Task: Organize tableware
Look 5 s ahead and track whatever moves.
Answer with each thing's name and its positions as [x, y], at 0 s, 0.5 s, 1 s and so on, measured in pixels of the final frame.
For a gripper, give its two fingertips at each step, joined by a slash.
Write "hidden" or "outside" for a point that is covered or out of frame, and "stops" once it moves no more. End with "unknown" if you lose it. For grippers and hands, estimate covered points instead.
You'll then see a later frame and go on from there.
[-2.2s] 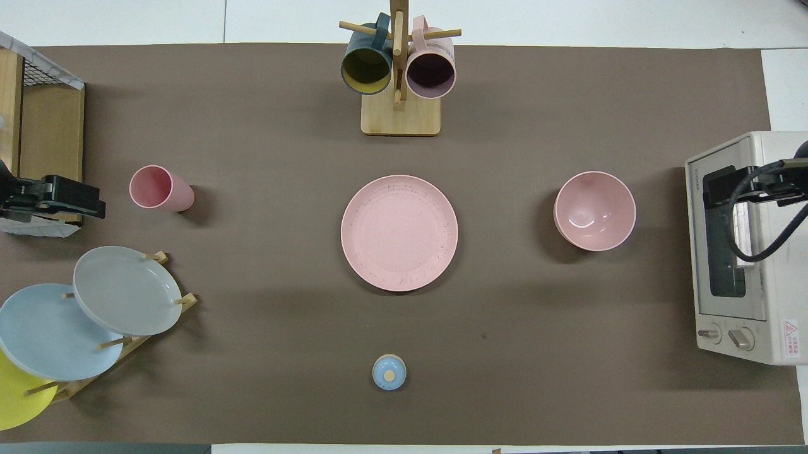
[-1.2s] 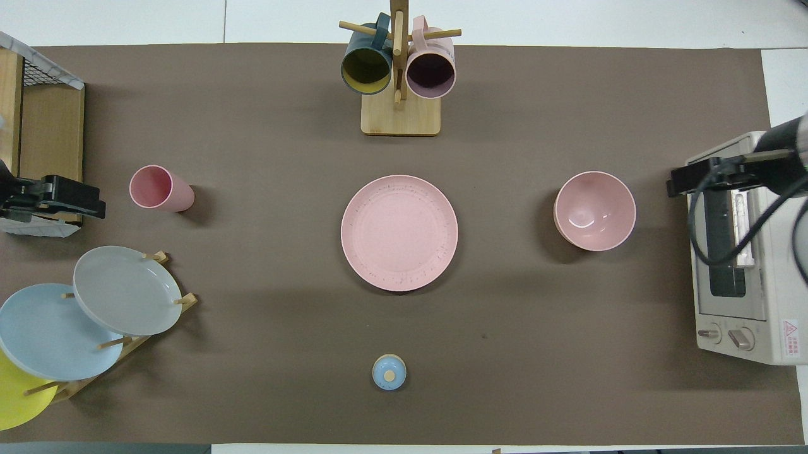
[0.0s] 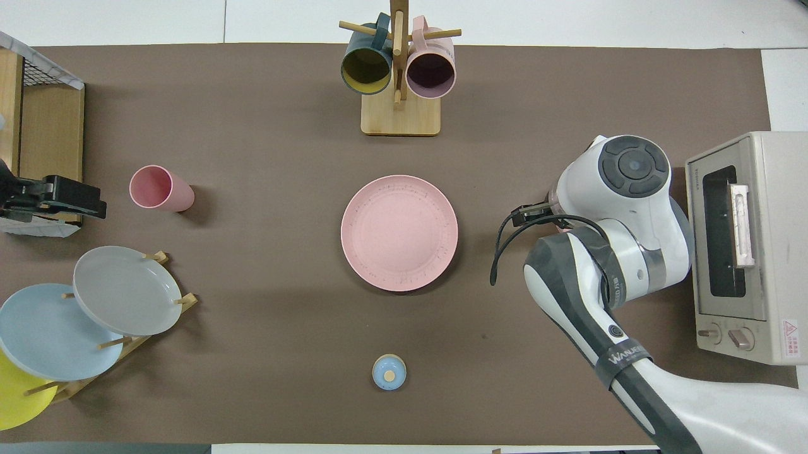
pink bowl: hidden hidden hidden hidden hidden [420, 204] [387, 224] [398, 231] [404, 235] stops
robot's left gripper: [97, 209]/[27, 212] [100, 209]/[29, 212] [103, 209]/[33, 212] [111, 207]/[43, 211] [121, 199]/[55, 202] [164, 176]/[109, 179] [191, 178]/[144, 183] [198, 183]/[156, 191] [186, 187]/[175, 189] [179, 183]/[176, 183] [168, 164]/[165, 165]
robot's right gripper: [573, 213]/[526, 221] [570, 219]/[541, 225] [565, 220]/[543, 225] [558, 220]/[556, 221] [485, 206]/[482, 206] [354, 225]/[352, 225] [348, 231]/[346, 231] [364, 240]/[362, 240] [368, 242]/[366, 242] [384, 224]/[355, 225] [519, 165]/[456, 168]

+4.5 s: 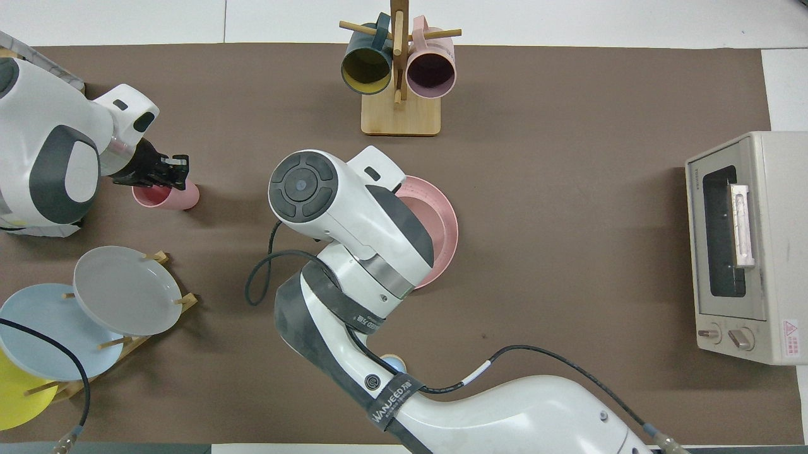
pink cup: [165, 188] [162, 182] [159, 177] [222, 188] [347, 219] [399, 235] hidden hidden hidden hidden hidden
robot's left gripper: [179, 183]/[176, 184] [169, 165]/[166, 165] [180, 167]/[176, 168] [287, 191]/[283, 192] [371, 209]/[368, 210] [419, 225]/[416, 227] [419, 226]/[416, 227] [420, 227]/[417, 228] [422, 229]/[419, 230] [438, 222]/[404, 237] [426, 207]/[384, 226]
robot's right gripper: [383, 225]/[357, 226] [503, 168]/[442, 171] [665, 178]/[592, 177] [731, 198]/[661, 199] [759, 199]/[688, 199] [763, 199]/[693, 199] [775, 200]/[705, 199] [785, 199]/[715, 201] stops

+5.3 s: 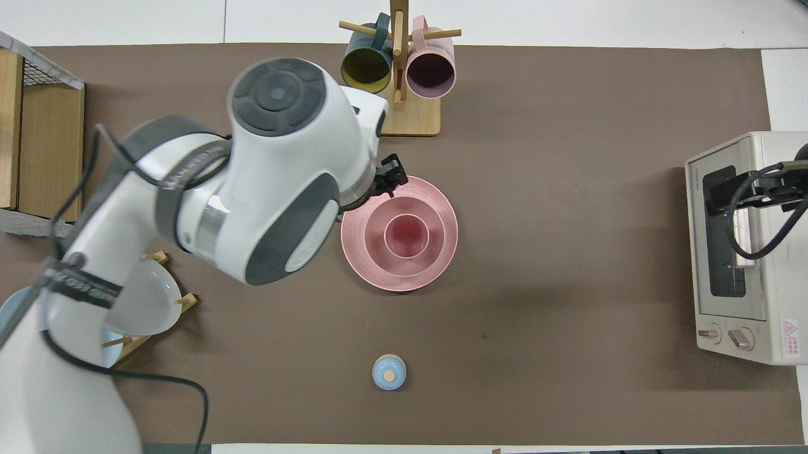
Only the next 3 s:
robot's left gripper: [366, 183]/[317, 208] [202, 164]/[145, 180] [123, 170]/[62, 178] [112, 180]/[47, 186] [111, 227]/[41, 233] [107, 216]/[36, 222] [107, 212]/[36, 218]

